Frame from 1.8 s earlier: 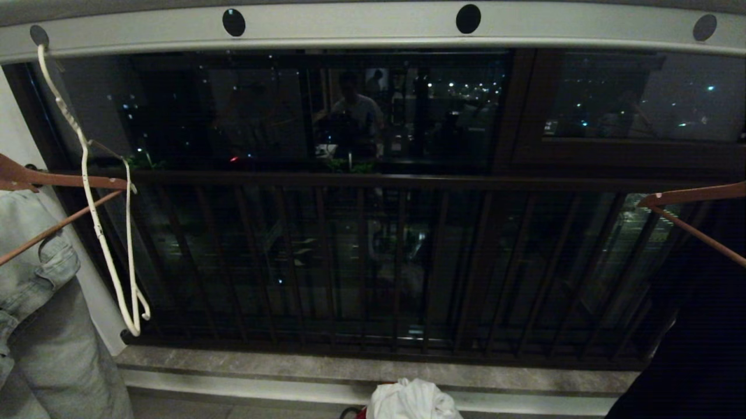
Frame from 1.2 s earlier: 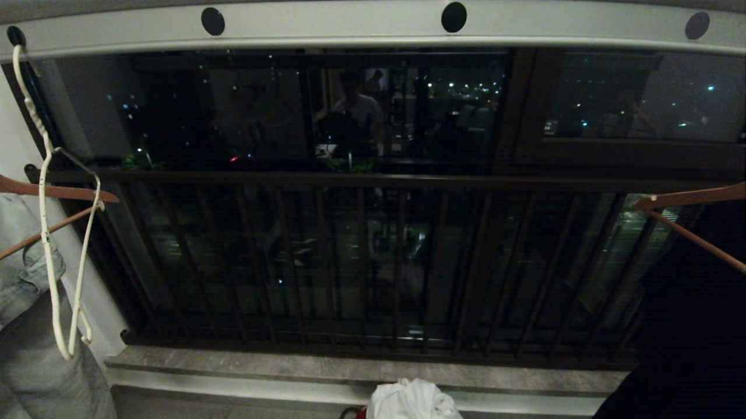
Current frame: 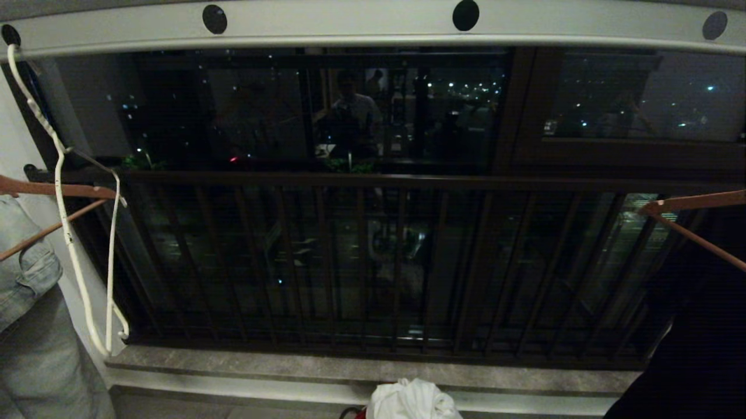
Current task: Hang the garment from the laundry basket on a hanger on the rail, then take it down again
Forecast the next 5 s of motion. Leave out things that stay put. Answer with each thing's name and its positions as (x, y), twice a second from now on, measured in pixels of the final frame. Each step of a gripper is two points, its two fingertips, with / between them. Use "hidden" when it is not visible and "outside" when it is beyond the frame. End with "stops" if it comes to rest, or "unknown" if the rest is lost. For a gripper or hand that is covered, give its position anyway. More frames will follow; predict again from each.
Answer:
white wire hanger: (79, 210) (83, 207) (88, 205) (89, 204) (82, 207) (73, 210) (79, 210) (80, 210) (74, 211) (75, 206) (87, 193)
robot's left gripper: outside outside outside outside/(1, 203) (37, 202)/(40, 201) outside/(33, 182) (16, 203)/(97, 186) (70, 204)/(151, 189) (79, 213)/(161, 199) (101, 213)/(143, 206) (110, 207)/(116, 206)

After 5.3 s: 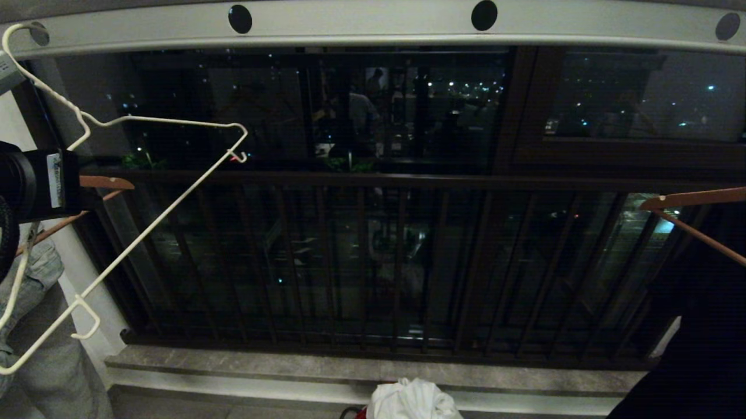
white wire hanger: (93, 186) (79, 190) (76, 191) (78, 182) (59, 165) (59, 171) (64, 179) (103, 260) (178, 313) (222, 320) (227, 306)
robot's left gripper: (100, 200)/(107, 199) (85, 197)/(91, 196) (85, 198)/(92, 197) (81, 183)/(87, 182) (57, 169)/(64, 169) (24, 155)/(32, 155) (42, 188)/(48, 188) (50, 268)/(55, 271) (144, 337)/(147, 343) (192, 311)/(194, 316) (208, 304)/(208, 308)

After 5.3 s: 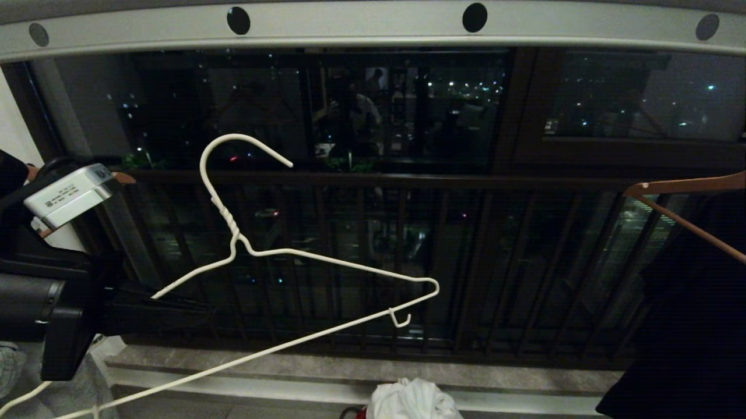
white printed T-shirt: (413, 412) (413, 412) (414, 407) (415, 401) (416, 393) (417, 382) (419, 369) (422, 357) (424, 345) (425, 336) (427, 328)

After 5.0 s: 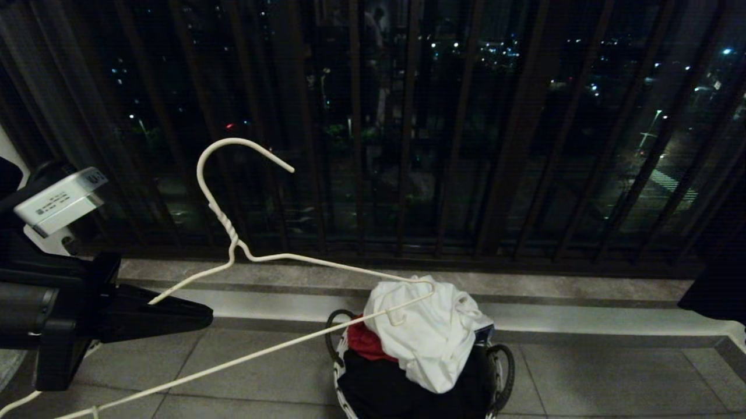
white wire hanger: (228, 300) (227, 298) (224, 295) (219, 279) (214, 263) (202, 245) (195, 235) (191, 231) stops
white printed T-shirt: (427, 328) (430, 318) (432, 308) stops
robot's left gripper: (209, 308)/(209, 313) (204, 308)/(204, 312) (204, 308)/(204, 312) (199, 300)/(199, 304) (196, 283)/(196, 286) (186, 253)/(186, 256) (184, 252)/(185, 254) (181, 249)/(182, 251) (178, 245)/(178, 247) stops
robot's right gripper: outside outside outside outside (643, 337)/(644, 337) (516, 275)/(516, 275) (481, 282)/(496, 279) (472, 282)/(500, 274) (470, 274)/(503, 263) (469, 280)/(504, 268) (461, 279)/(495, 265)

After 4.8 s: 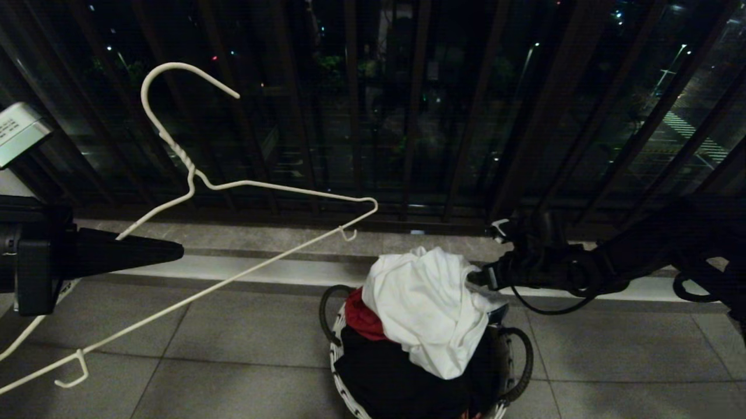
white wire hanger: (185, 229) (185, 229) (185, 229) (184, 229) (182, 228) (179, 230) (175, 231) (172, 229) (169, 228) (170, 229) (176, 231)
white printed T-shirt: (432, 307) (432, 307) (433, 307) (434, 304) (439, 298) (443, 294) (444, 293) (441, 300) (438, 311) stops
robot's left gripper: (177, 245)/(178, 247) (177, 245)/(178, 247) (177, 245)/(178, 247) (177, 245)/(178, 247) (174, 245)/(174, 247) (166, 247)/(166, 250) (164, 249)/(165, 252) (160, 248)/(160, 251) (156, 248)/(157, 251) (157, 248)/(158, 251) (162, 254)/(163, 257)
robot's right gripper: (462, 278)/(496, 266) (459, 273)/(493, 260) (463, 270)/(487, 261) (468, 256)/(469, 256) (475, 242)/(476, 242) (485, 221)/(486, 221) (489, 219)/(490, 219) (488, 227)/(489, 227) (477, 239)/(478, 239) (473, 245)/(474, 245) (464, 227)/(465, 227)

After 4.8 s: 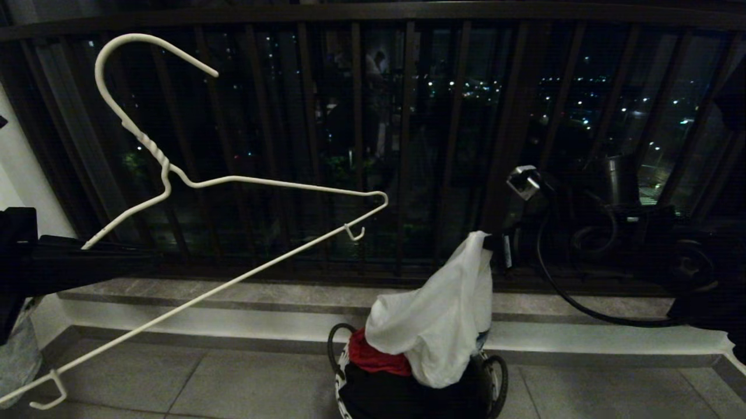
white wire hanger: (171, 230) (184, 232) (206, 244) (217, 249) (226, 253) (259, 270) (285, 284) (260, 270) (222, 241) (215, 236) (221, 242)
white printed T-shirt: (436, 315) (431, 304) (426, 290) (425, 284) (425, 283) (420, 273) (416, 265) (415, 265) (407, 267) (411, 290) (410, 307)
robot's left gripper: (158, 250)/(158, 253) (167, 248)/(167, 251) (202, 262)/(203, 266) (207, 259)/(208, 262) (221, 273)/(222, 277) (272, 294)/(274, 297) (278, 283)/(281, 286) (252, 268)/(255, 270) (211, 234)/(215, 236) (210, 232)/(213, 233) (219, 255)/(222, 257)
robot's right gripper: (469, 242)/(470, 242) (454, 219)/(455, 219) (440, 190)/(441, 190) (450, 170)/(451, 170) (445, 148)/(446, 148) (431, 138)/(433, 138) (434, 127)/(435, 127) (442, 128)/(443, 128) (441, 139)/(442, 139) (432, 169)/(433, 169) (427, 191)/(428, 191)

